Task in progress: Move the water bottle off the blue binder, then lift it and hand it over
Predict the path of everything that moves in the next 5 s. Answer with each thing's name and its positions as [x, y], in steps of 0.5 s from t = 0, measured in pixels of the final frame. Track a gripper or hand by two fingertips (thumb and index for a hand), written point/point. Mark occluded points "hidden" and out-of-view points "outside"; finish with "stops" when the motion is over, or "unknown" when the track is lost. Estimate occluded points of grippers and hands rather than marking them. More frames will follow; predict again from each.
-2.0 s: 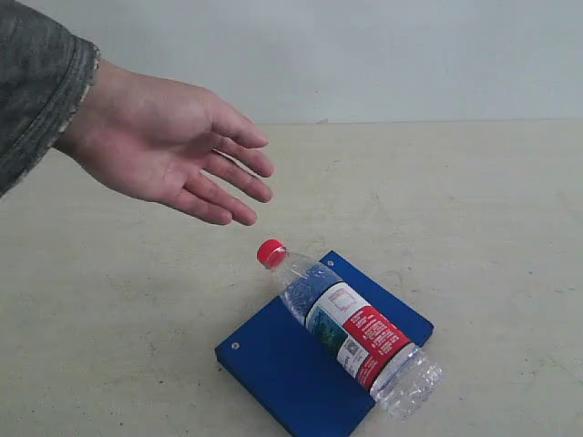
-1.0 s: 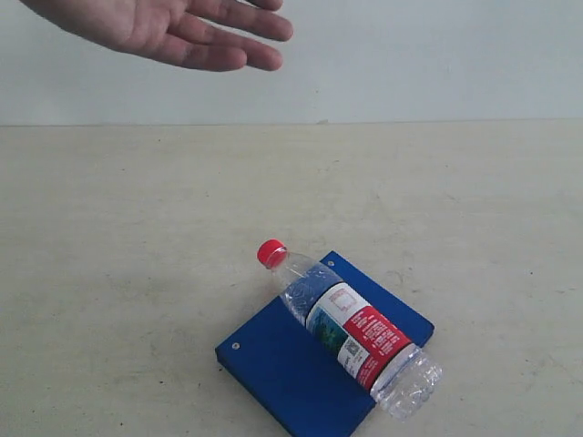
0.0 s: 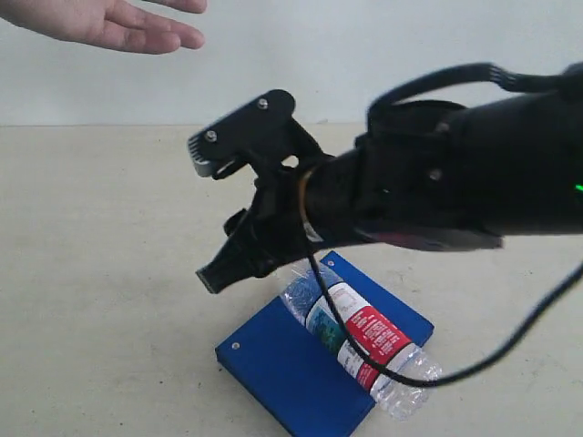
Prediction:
clear water bottle with red cap: [348, 329] [348, 329] [348, 329] [372, 290] [405, 221] [436, 180] [448, 152] [443, 154] [469, 158] stops
human hand: [182, 0]/[205, 5] [173, 0]/[194, 0] [175, 0]/[196, 5] [173, 0]/[197, 9] [163, 0]/[193, 13] [150, 0]/[184, 14] [142, 0]/[180, 17] [142, 0]/[180, 21] [118, 0]/[153, 17] [93, 0]/[125, 2] [110, 0]/[142, 3]
robot's right gripper: [235, 241]/[272, 212] [260, 257]/[296, 222] [253, 274]/[289, 240] [293, 256]/[313, 236] [349, 72]/[378, 61] [440, 54]/[472, 55] [427, 86]/[455, 80] [404, 86]/[445, 73] outside outside outside

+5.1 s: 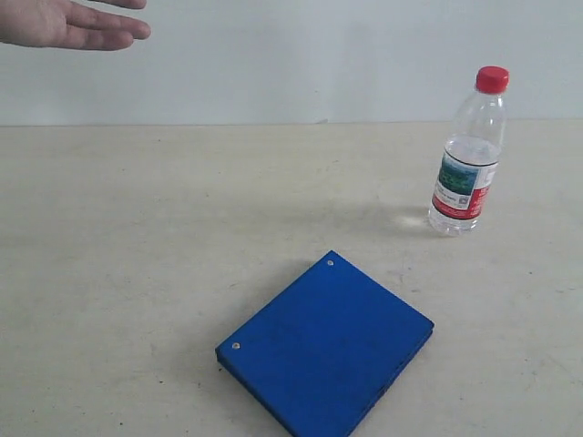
blue binder: [324, 349] [324, 349] [324, 349] [324, 349] [324, 349] [324, 349] [324, 349] [322, 347] [312, 339] [299, 326] [294, 317]
human hand: [114, 0]/[145, 3] [118, 0]/[149, 7] [123, 0]/[153, 14] [131, 0]/[162, 2] [136, 0]/[167, 0] [138, 0]/[170, 2] [137, 0]/[167, 9] [140, 0]/[171, 13] [141, 0]/[172, 13] [141, 0]/[171, 11] [140, 0]/[170, 4]
robot's left gripper: outside outside outside [137, 251]/[159, 243] [201, 287]/[226, 280] [215, 334]/[237, 326] [226, 326]/[243, 319] [232, 285]/[249, 274] [231, 297]/[247, 286] stops
robot's right gripper: outside outside [449, 352]/[473, 354] [406, 402]/[444, 423] [369, 369]/[411, 392] [325, 359]/[364, 387] [331, 400]/[374, 403] [358, 411]/[403, 429] [302, 348]/[334, 370] [313, 315]/[343, 339] [305, 294]/[317, 304]

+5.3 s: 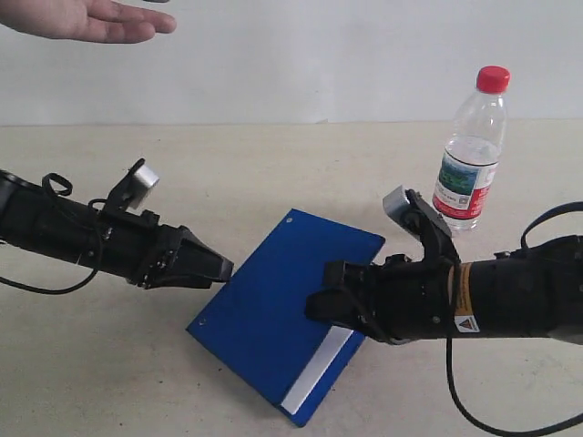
blue binder: [291, 311] [278, 301] [277, 308] [274, 313] [272, 312] [257, 291] [259, 292] [264, 298] [265, 293] [261, 275] [191, 198]
human hand: [139, 0]/[169, 0] [141, 0]/[172, 10] [144, 0]/[175, 12] [146, 0]/[177, 13] [144, 0]/[175, 13] [142, 0]/[172, 10] [149, 0]/[179, 13] [157, 0]/[186, 16] [161, 0]/[190, 10] [157, 0]/[186, 0] outside
robot's left gripper: [214, 280]/[233, 273] [212, 272]/[228, 271] [230, 261]/[236, 270] [234, 271]/[235, 284] [233, 276]/[235, 285] [212, 259]/[215, 265] [213, 263]/[216, 269] [223, 272]/[226, 278] [232, 266]/[236, 275] [234, 247]/[238, 256] [177, 172]/[186, 179]
robot's right gripper: [309, 314]/[310, 314] [295, 324]/[296, 323] [291, 337]/[291, 337] [289, 360]/[290, 360] [297, 371]/[322, 348] [316, 409]/[357, 387] [290, 334]/[330, 317] [285, 307]/[290, 305] [282, 302]/[285, 300] [283, 340]/[317, 315] [335, 248]/[340, 245]

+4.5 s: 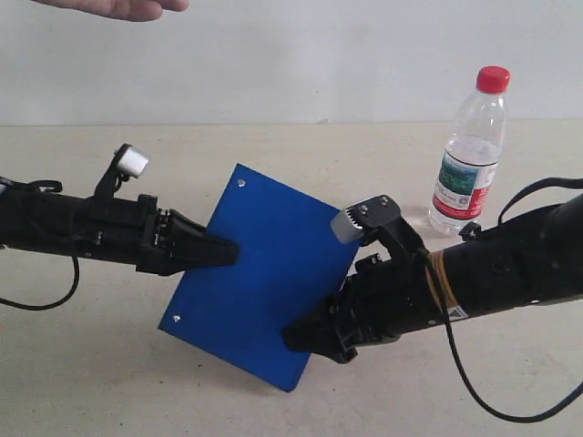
blue binder: [261, 275] [191, 198] [98, 187] [9, 114] [22, 88] [43, 74] [96, 106] [150, 137] [136, 199] [144, 193] [129, 237]
human hand: [157, 0]/[186, 0] outside [32, 25]/[75, 45] [47, 40]/[77, 36] outside outside outside [123, 44]/[100, 86] [46, 113]/[60, 172] [22, 111]/[61, 184] [40, 169]/[71, 234]
robot's left gripper: [234, 247]/[238, 256] [177, 172]/[186, 179] [65, 161]/[81, 174] outside outside outside outside outside stops
robot's right gripper: [283, 340]/[317, 315] [335, 248]/[340, 245] [380, 144]/[380, 144] [482, 23]/[482, 23] [475, 30]/[475, 30] [471, 33]/[471, 33] outside [548, 333]/[548, 333] outside outside outside

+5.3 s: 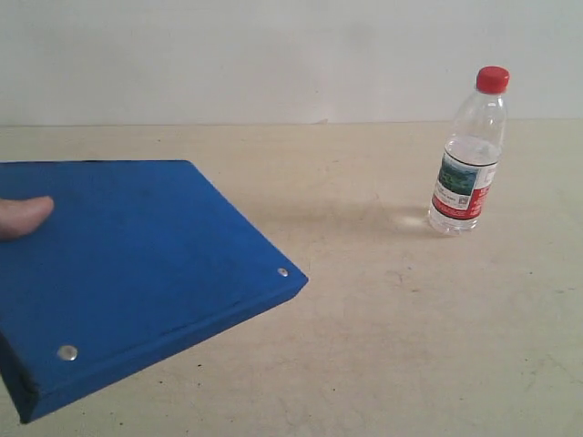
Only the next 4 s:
blue binder: [120, 264] [146, 236] [138, 230] [131, 224] [136, 245] [141, 282] [164, 269] [131, 251] [105, 237]
human hand: [51, 204]/[77, 264] [82, 158]/[105, 229] [67, 139]/[94, 218] [54, 127]/[84, 209] [66, 150]/[92, 230] [89, 195]/[109, 273] [118, 188]/[132, 269] [54, 166]/[79, 243] [3, 148]/[36, 223]

